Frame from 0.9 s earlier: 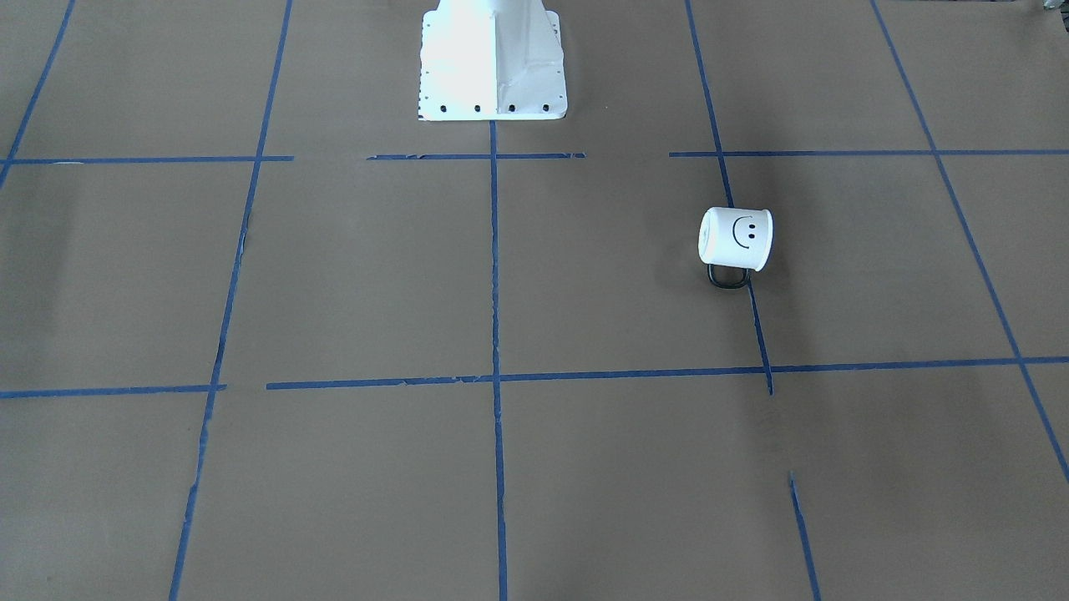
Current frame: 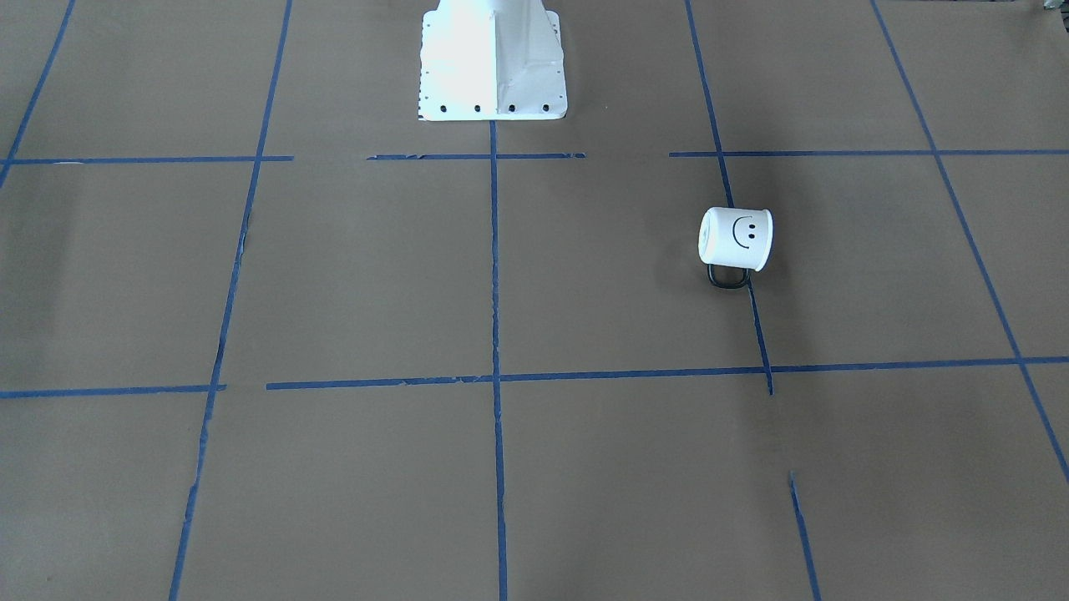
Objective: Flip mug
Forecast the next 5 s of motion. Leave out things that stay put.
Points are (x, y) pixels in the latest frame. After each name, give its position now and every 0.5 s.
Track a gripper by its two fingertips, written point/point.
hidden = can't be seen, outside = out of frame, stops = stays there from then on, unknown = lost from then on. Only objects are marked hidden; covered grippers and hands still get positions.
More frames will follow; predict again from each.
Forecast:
white smiley mug with black handle: (735, 240) (735, 240) (735, 240) (735, 240) (735, 240) (735, 240) (730, 241) (714, 242) (677, 246) (611, 259) (552, 268)
robot's left gripper: outside outside (1030, 262)/(971, 252) (864, 245)/(825, 232) (807, 240)/(780, 218) (770, 254)/(749, 227) (732, 241)/(718, 216) (698, 227)/(697, 226) (658, 238)/(657, 237) (591, 259)/(589, 259) (513, 271)/(511, 271)

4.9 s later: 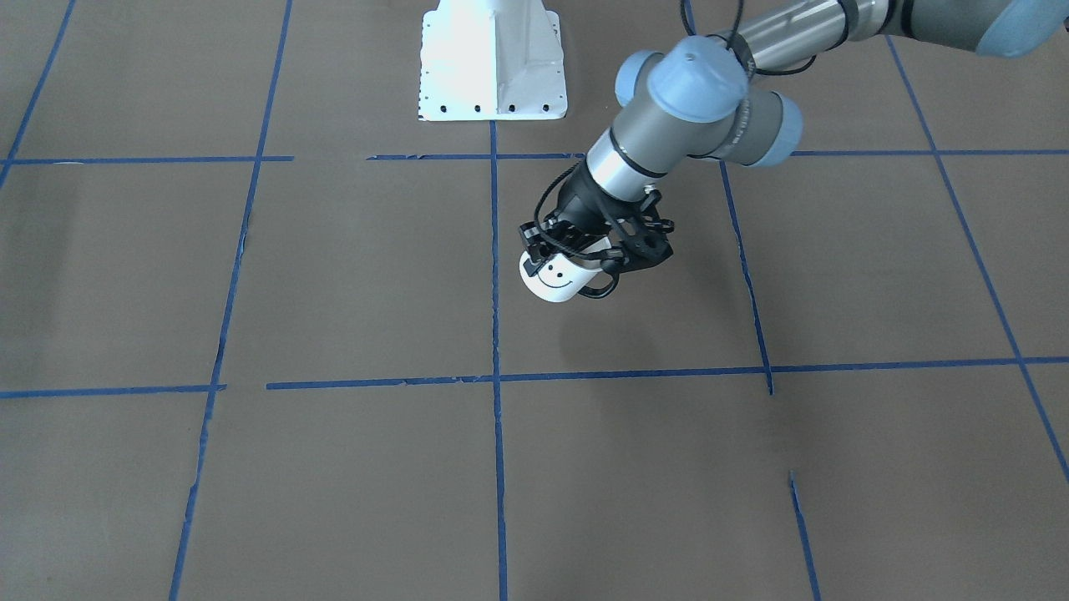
white smiley mug with black handle: (563, 269) (523, 265) (508, 265) stops
robot's left gripper: (531, 273)/(529, 273) (493, 280)/(491, 281) (492, 274)/(468, 283) (525, 237)/(466, 252) (689, 231)/(621, 236) (970, 256)/(894, 245) outside outside stops

